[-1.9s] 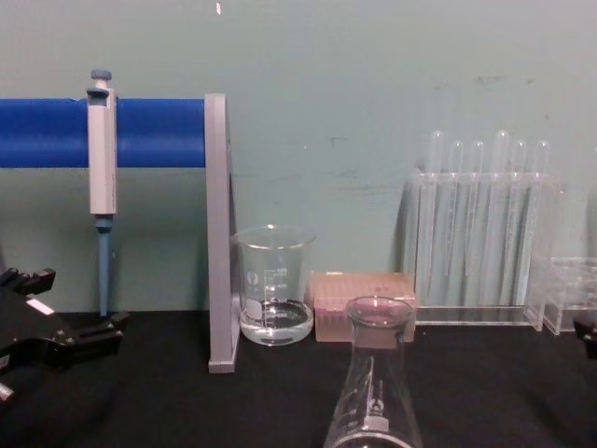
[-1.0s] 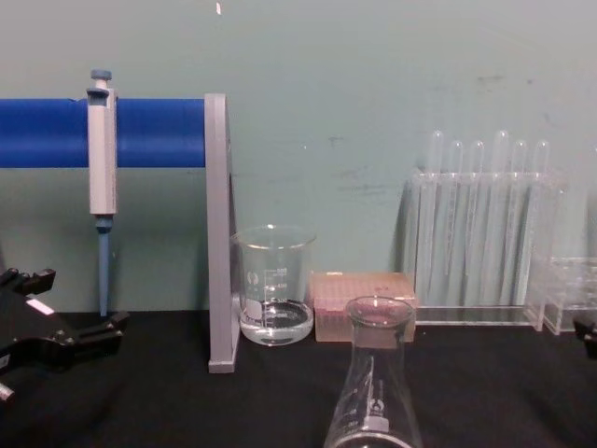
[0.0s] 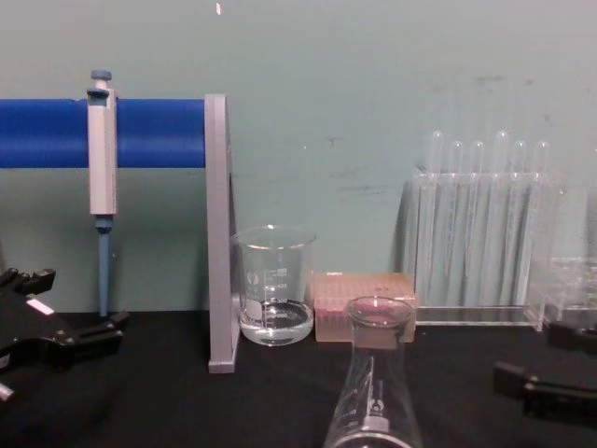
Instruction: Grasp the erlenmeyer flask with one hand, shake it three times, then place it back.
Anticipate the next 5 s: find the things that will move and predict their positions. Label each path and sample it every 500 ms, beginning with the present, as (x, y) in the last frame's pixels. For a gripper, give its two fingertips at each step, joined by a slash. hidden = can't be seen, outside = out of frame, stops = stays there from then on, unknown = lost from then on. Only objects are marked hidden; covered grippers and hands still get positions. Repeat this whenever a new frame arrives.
glass erlenmeyer flask: (375, 413) (375, 413) (375, 413) (375, 413) (375, 413) (375, 413) (375, 413) (375, 413) (376, 412) (378, 405) (380, 357)
robot's right gripper: (501, 372)/(554, 330) (433, 386)/(485, 337) (394, 383)/(447, 332) (352, 366)/(406, 315) (330, 359)/(385, 309) (320, 362)/(375, 313) (317, 363)/(373, 314) (322, 357)/(367, 317) (333, 347)/(358, 325) (335, 345)/(360, 323) (336, 286)/(363, 267)

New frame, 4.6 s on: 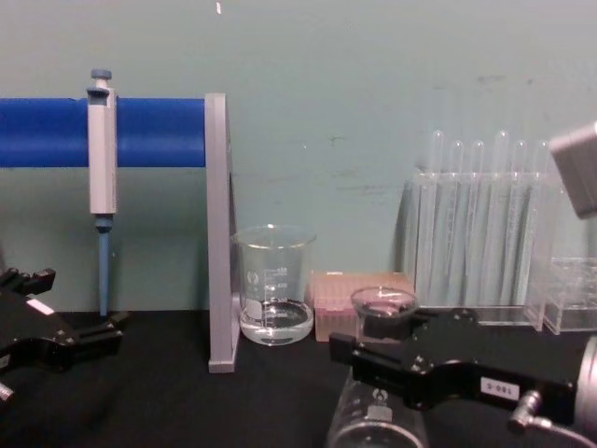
glass erlenmeyer flask: (379, 403) (381, 345) (382, 288) (385, 250) (389, 243) (353, 263) (310, 288) (270, 317) (270, 321) (330, 287) (390, 254)
robot's right gripper: (336, 339)/(361, 317) (337, 270)/(363, 252) (338, 199)/(365, 183) (347, 166)/(375, 151) (350, 163)/(379, 149) (321, 178)/(350, 162) (260, 198)/(289, 180) (208, 223)/(240, 200) (205, 229)/(236, 206) (275, 198)/(304, 180) (351, 176)/(380, 162)

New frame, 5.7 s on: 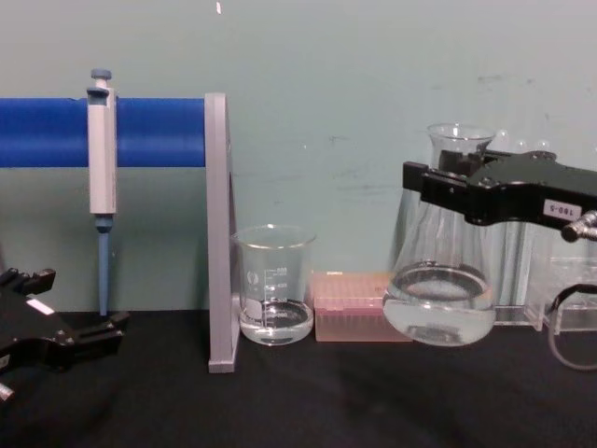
glass erlenmeyer flask: (445, 245) (416, 253) (342, 275) (290, 311) (312, 303) (350, 283) (389, 262) (459, 244) (491, 239) (477, 242) (421, 256)
robot's right gripper: (411, 169)/(440, 157) (379, 176)/(408, 163) (299, 190)/(328, 174) (236, 220)/(266, 199) (203, 242)/(234, 217) (244, 220)/(274, 198) (352, 182)/(381, 168) (427, 168)/(456, 157) (461, 165)/(490, 155) (445, 167)/(474, 156) (383, 175)/(413, 162)

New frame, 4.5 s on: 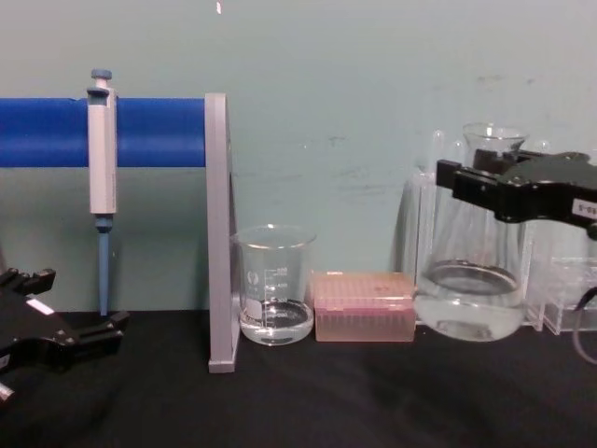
glass erlenmeyer flask: (477, 242) (421, 256) (390, 278) (375, 305) (366, 334) (365, 360) (365, 376) (366, 389) (366, 399) stops
robot's right gripper: (445, 167)/(474, 156) (383, 175)/(413, 162) (348, 185)/(378, 171) (335, 211)/(364, 198) (324, 256)/(352, 241) (324, 282)/(352, 265) (327, 302)/(353, 285) (328, 321)/(354, 304) (323, 332)/(349, 314) stops

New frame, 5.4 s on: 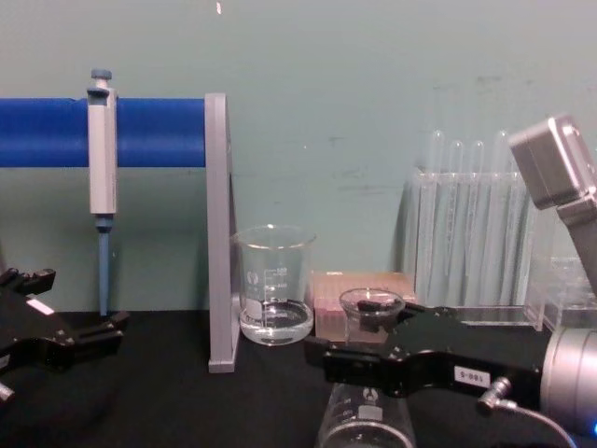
robot's right gripper: (310, 343)/(358, 310) (307, 347)/(364, 307) (335, 355)/(390, 315) (393, 362)/(445, 320) (461, 328)/(517, 295) (494, 300)/(561, 278) (490, 325)/(561, 306) (485, 347)/(555, 326) stops

